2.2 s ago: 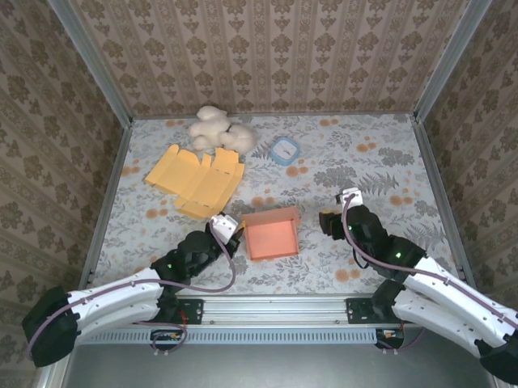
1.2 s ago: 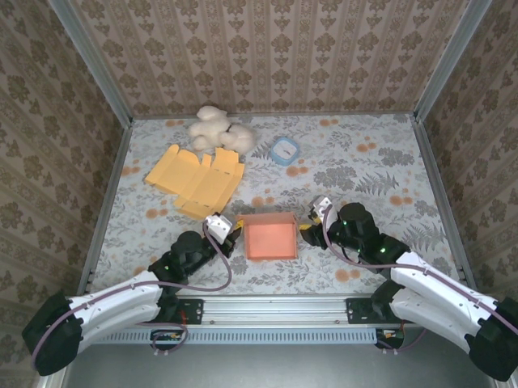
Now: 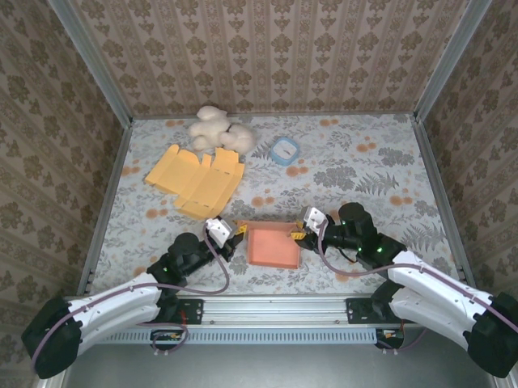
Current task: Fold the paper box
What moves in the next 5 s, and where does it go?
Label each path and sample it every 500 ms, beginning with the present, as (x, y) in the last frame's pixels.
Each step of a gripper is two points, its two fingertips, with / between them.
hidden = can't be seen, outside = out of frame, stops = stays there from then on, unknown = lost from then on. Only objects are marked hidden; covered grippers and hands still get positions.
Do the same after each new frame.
salmon-pink paper box: (273, 244) (273, 247) (272, 246) (273, 236) (278, 233) (283, 236) (285, 240) stops
robot's left gripper: (245, 225)/(245, 225) (246, 226)/(246, 226) (244, 223)/(245, 224) (250, 211)/(250, 211) (260, 207)/(261, 207) (268, 211)/(271, 213) (268, 216)/(272, 218) (270, 219)/(277, 225) (259, 222)/(269, 231) (220, 213)/(234, 215) (235, 205)/(251, 200)

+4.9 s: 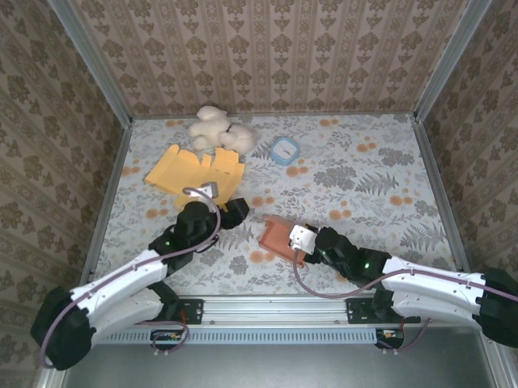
robot's left gripper: (230, 205)/(245, 201) (256, 205)/(276, 198) (257, 215)/(277, 207) (269, 220)/(286, 213) (262, 230)/(277, 224) (258, 228)/(273, 222) (255, 228)/(270, 222) (248, 229)/(267, 223) (233, 229)/(253, 223) (239, 231)/(259, 228) (240, 235)/(266, 227)
robot's right gripper: (298, 235)/(301, 229) (298, 235)/(301, 230) (298, 236)/(301, 230) (298, 236)/(301, 231) (297, 248)/(302, 237) (293, 258)/(304, 236) (297, 230)/(318, 214) (297, 232)/(317, 217) (294, 234)/(313, 221) stops

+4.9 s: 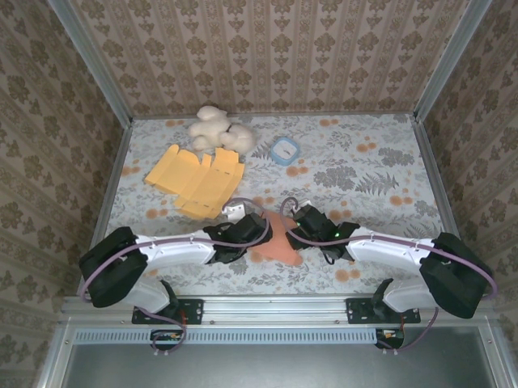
robot's left gripper: (238, 234)/(264, 227) (241, 239)/(266, 230) (237, 233)/(264, 225) (238, 230)/(265, 222) (248, 236)/(273, 228) (249, 242)/(275, 233) (250, 246)/(276, 235) (247, 250)/(274, 238) (253, 253)/(279, 240) (256, 255)/(280, 241) (252, 250)/(276, 235)
robot's right gripper: (293, 233)/(314, 223) (293, 233)/(313, 223) (292, 232)/(313, 222) (292, 232)/(313, 222) (292, 231)/(313, 222) (289, 225)/(310, 218) stops

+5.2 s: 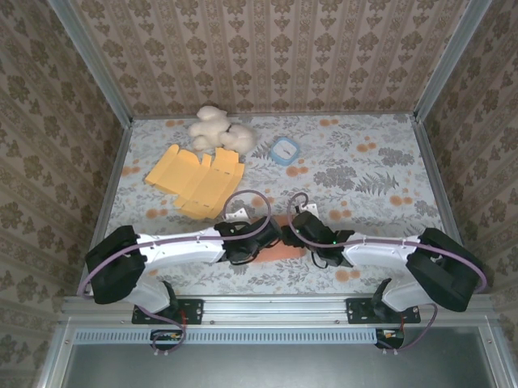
salmon-pink paper box: (278, 238) (276, 243) (274, 244) (274, 242) (276, 242) (279, 241) (281, 241) (280, 243) (283, 244) stops
robot's left gripper: (247, 244)/(270, 229) (242, 234)/(265, 221) (245, 233)/(269, 221) (238, 231)/(264, 219) (233, 242)/(260, 233) (236, 241)/(262, 232) (244, 245)/(268, 237) (249, 248)/(273, 241) (253, 253)/(277, 244) (257, 257)/(282, 247) (258, 256)/(284, 246)
robot's right gripper: (286, 230)/(305, 227) (290, 237)/(309, 235) (287, 239)/(308, 237) (288, 238)/(306, 238) (289, 238)/(307, 240) (288, 237)/(306, 240) (289, 237)/(306, 241) (287, 238)/(305, 242) (285, 239)/(303, 243) (291, 241)/(309, 246) (293, 239)/(310, 245)

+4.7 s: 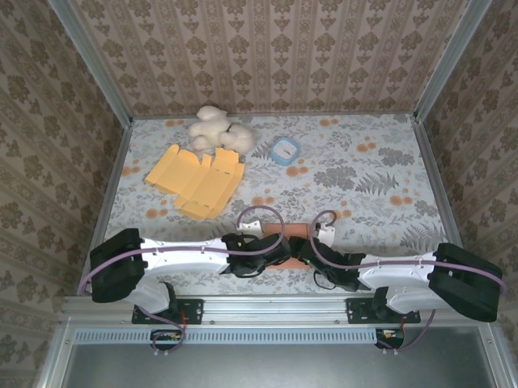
robot's right gripper: (291, 241)/(309, 247) (293, 240)/(310, 246) (292, 241)/(309, 246) (291, 243)/(308, 248) (292, 243)/(308, 248) (292, 243)/(309, 248) (297, 238)/(312, 242) (300, 244)/(314, 246) (299, 248)/(312, 250) (299, 257)/(312, 257) (297, 260)/(309, 260)

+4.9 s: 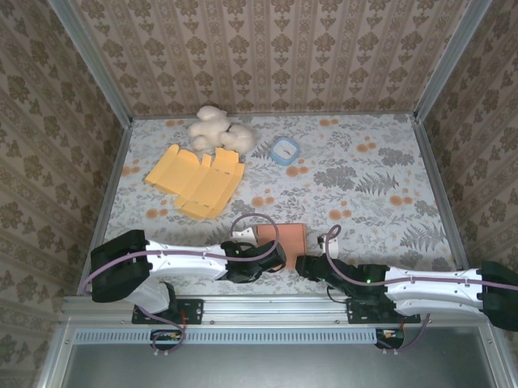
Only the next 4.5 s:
robot's right gripper: (298, 259)/(310, 260) (295, 262)/(306, 262) (298, 262)/(307, 263) (300, 263)/(309, 263) (298, 264)/(306, 264) (298, 264)/(306, 264) (300, 261)/(308, 261) (301, 261)/(308, 261) (304, 258)/(312, 258) (294, 251)/(303, 250)

